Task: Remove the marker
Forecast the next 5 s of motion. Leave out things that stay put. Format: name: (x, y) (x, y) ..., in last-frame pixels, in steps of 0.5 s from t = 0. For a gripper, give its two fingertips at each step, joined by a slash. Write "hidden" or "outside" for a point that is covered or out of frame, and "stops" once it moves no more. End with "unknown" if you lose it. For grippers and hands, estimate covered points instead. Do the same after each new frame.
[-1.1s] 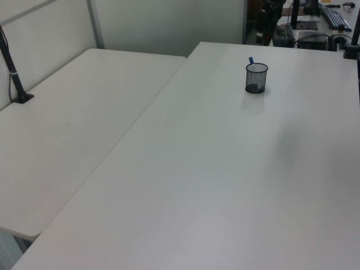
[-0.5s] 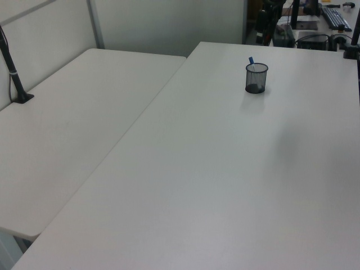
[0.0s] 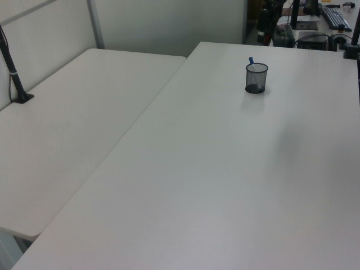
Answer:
blue and white marker: (256, 74) (256, 74) (256, 74) (256, 74) (255, 73) (261, 65) (271, 48) (263, 70) (256, 104) (251, 115) (250, 118)
black mesh pen cup: (256, 78) (256, 78) (256, 78) (256, 78) (255, 78) (263, 75) (267, 76) stops
gripper: (270, 33)/(261, 42) (275, 26)/(272, 36) (263, 33)/(254, 43) (260, 47)/(249, 56) (256, 58)/(249, 64) (252, 51)/(250, 53) (261, 31)/(259, 33) (246, 61)/(244, 63) (239, 97)/(238, 99) (234, 107)/(232, 110) (236, 96)/(229, 107)

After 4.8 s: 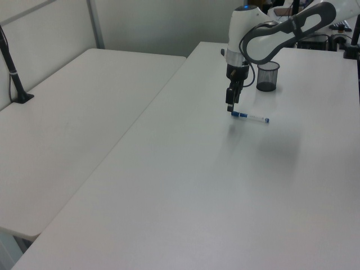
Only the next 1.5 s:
gripper: (235, 103)/(230, 111) (242, 73)/(234, 83) (273, 39)/(262, 47) (283, 28)/(273, 37)

